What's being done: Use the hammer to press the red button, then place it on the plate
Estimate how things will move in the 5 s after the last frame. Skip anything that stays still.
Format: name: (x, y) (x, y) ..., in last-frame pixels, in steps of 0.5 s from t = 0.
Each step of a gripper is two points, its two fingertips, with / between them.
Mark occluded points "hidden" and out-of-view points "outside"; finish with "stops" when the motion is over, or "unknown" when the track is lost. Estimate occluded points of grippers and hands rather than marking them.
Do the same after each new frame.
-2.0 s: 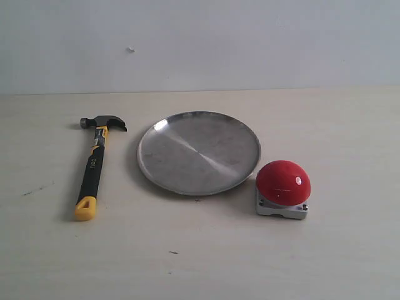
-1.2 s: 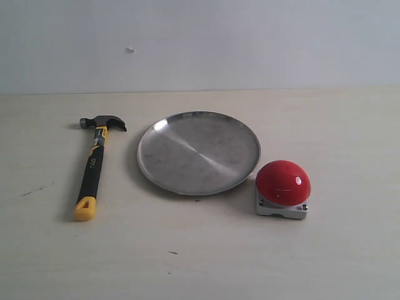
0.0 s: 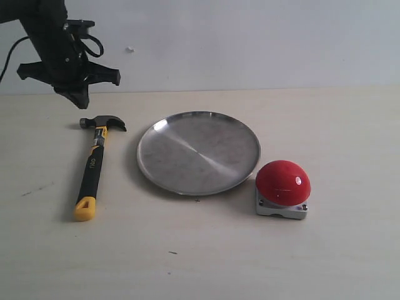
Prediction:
black and yellow claw hammer: (94, 164) (94, 164) (94, 164) (90, 165) (82, 157) (73, 144) (56, 141) (109, 133) (123, 115) (122, 120) (122, 123)
robot's left gripper: (86, 108)/(87, 108) (87, 128)/(115, 129) (84, 137)/(111, 137) (87, 144)/(114, 144) (94, 143)/(109, 144) (86, 105)/(102, 105) (63, 101)/(81, 101) (120, 80)/(141, 80) (123, 63)/(143, 59) (123, 66)/(143, 62) (122, 72)/(142, 67)
robot's right gripper: outside outside outside outside outside outside outside outside outside (209, 181)/(215, 179) (117, 164)/(152, 148)

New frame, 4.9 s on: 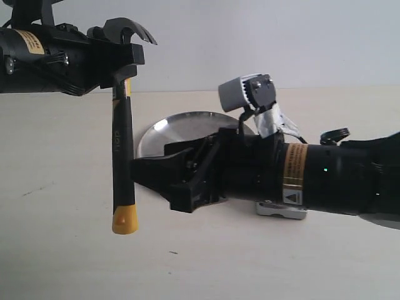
black and yellow claw hammer: (123, 122) (121, 127) (131, 124) (159, 111) (187, 97) (245, 89) (293, 152) (333, 203) (348, 216) (354, 227) (336, 144)
robot's left gripper: (123, 69)/(142, 65) (122, 76)/(142, 72) (121, 76)/(142, 72) (121, 77)/(142, 74) (87, 69)/(114, 66) (14, 112)/(14, 112) outside outside outside stops
robot's right gripper: (130, 170)/(163, 153) (106, 160)/(142, 148) (96, 155)/(120, 151) (103, 153)/(117, 151) (138, 125)/(153, 126) (236, 84)/(254, 83) (310, 202)/(327, 196) (324, 220)/(341, 213) (341, 225)/(360, 220) (342, 250)/(359, 247) (317, 153)/(334, 152)

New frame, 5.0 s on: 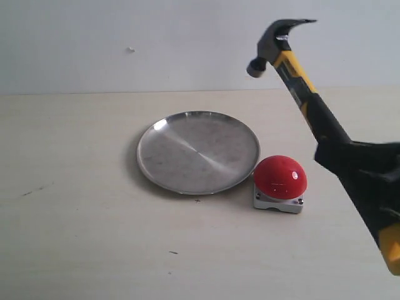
black and yellow claw hammer: (336, 144) (218, 116) (181, 127) (175, 140) (174, 147) (169, 156) (184, 159) stops
robot's right gripper: (317, 153)/(334, 152) (204, 112)/(216, 120) (170, 124)/(183, 132) (158, 131)/(170, 139) (166, 145)/(178, 152) (161, 136)/(181, 145) (175, 111)/(198, 115) (192, 164)/(192, 164) (226, 123)/(227, 123) outside outside

